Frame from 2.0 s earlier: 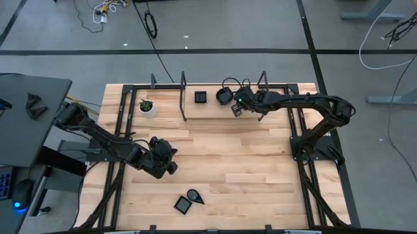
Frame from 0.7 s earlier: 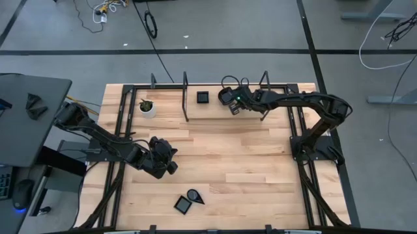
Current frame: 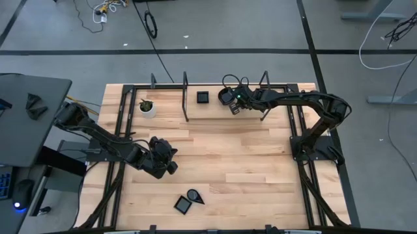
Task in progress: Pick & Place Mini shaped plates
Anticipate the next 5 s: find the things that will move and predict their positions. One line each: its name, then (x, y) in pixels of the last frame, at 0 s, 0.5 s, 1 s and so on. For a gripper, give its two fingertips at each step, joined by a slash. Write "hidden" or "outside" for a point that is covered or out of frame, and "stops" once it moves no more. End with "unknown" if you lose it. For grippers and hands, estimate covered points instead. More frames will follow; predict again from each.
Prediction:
robot's left gripper: (177, 150)/(177, 151) (177, 150)/(177, 151) (177, 150)/(177, 151) (177, 150)/(177, 151) (177, 158)/(177, 159) (173, 202)/(173, 203) (180, 210)/(176, 218) (180, 209)/(179, 212) stops
robot's right gripper: (240, 100)/(241, 100) (240, 102)/(240, 102) (239, 98)/(239, 98) (215, 131)/(215, 131) (209, 182)/(209, 181) (210, 191)/(210, 189) (210, 190)/(210, 189) (211, 190)/(211, 188) (211, 190)/(211, 188) (211, 187)/(211, 185) (211, 187)/(211, 185)

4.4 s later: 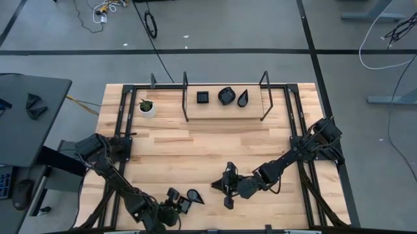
black square mini plate: (183, 205) (184, 204) (184, 204) (186, 198) (191, 184) (195, 158) (200, 123) (203, 95) stops
robot's left gripper: (180, 210)/(180, 212) (181, 209)/(178, 214) (180, 209)/(179, 212) (180, 209)/(180, 210) (183, 201)/(183, 201) (210, 141)/(210, 141) (205, 101)/(205, 101) (204, 97)/(204, 98) (203, 99)/(203, 99) (202, 96)/(202, 100) (208, 98)/(208, 102)
robot's right gripper: (211, 187)/(211, 185) (211, 187)/(211, 185) (211, 186)/(211, 185) (211, 186)/(211, 185) (215, 197)/(215, 195) (225, 202)/(225, 200) (224, 201)/(224, 199) stops

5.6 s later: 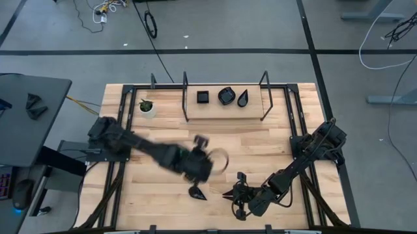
black teardrop mini plate: (197, 193) (197, 193) (197, 193) (197, 192) (196, 190) (196, 188) (196, 186) (196, 186) (196, 185) (197, 183) (211, 140)
robot's left gripper: (210, 150)/(210, 153) (176, 190)/(176, 192) (187, 196)/(187, 199) (188, 195)/(188, 197) (185, 202)/(184, 205) (186, 189)/(186, 191) (195, 182)/(195, 185) (189, 178)/(189, 181) (181, 174)/(181, 177) stops
robot's right gripper: (222, 198)/(223, 196) (216, 197)/(216, 196) (208, 217)/(208, 216) (202, 203)/(202, 203) (203, 171)/(203, 171) (203, 180)/(204, 179) (204, 187)/(206, 179) (199, 185)/(201, 177) (196, 183)/(197, 177) (197, 180)/(197, 180) (210, 147)/(211, 147)

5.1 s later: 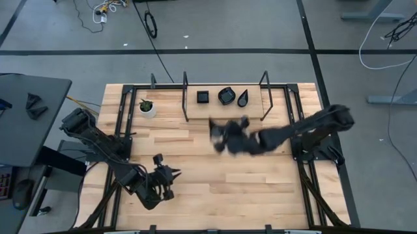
black teardrop mini plate: (215, 129) (233, 95) (245, 95) (248, 96) (247, 96) (244, 96) (244, 98) hidden hidden hidden hidden
robot's right gripper: (216, 130)/(216, 130) (235, 94)/(235, 94) (248, 97)/(248, 97) (248, 98)/(249, 98) (244, 98)/(249, 97) (229, 100)/(232, 98) (238, 110)/(239, 110) (243, 103)/(243, 103) (243, 101)/(243, 101) (248, 101)/(248, 101) (250, 102)/(250, 102)

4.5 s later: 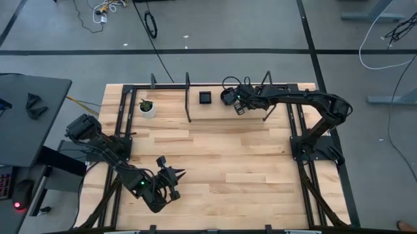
robot's right gripper: (248, 101)/(248, 101) (250, 102)/(250, 102) (248, 99)/(248, 99) (240, 98)/(240, 98) (241, 98)/(241, 98) (240, 97)/(240, 97) (243, 100)/(243, 100) (243, 101)/(243, 101) (244, 98)/(244, 98) (235, 115)/(235, 115) (251, 153)/(251, 153)

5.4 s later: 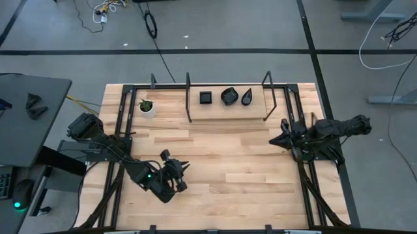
robot's left gripper: (188, 162)/(189, 165) (192, 161)/(193, 164) (192, 162)/(193, 164) (192, 162)/(193, 165) (191, 170)/(191, 172) (197, 170)/(197, 170) (186, 154)/(186, 154) (169, 138)/(169, 138) (163, 139)/(163, 139) stops
robot's right gripper: (268, 143)/(268, 143) (267, 146)/(267, 145) (263, 142)/(263, 142) (260, 137)/(260, 137) stops

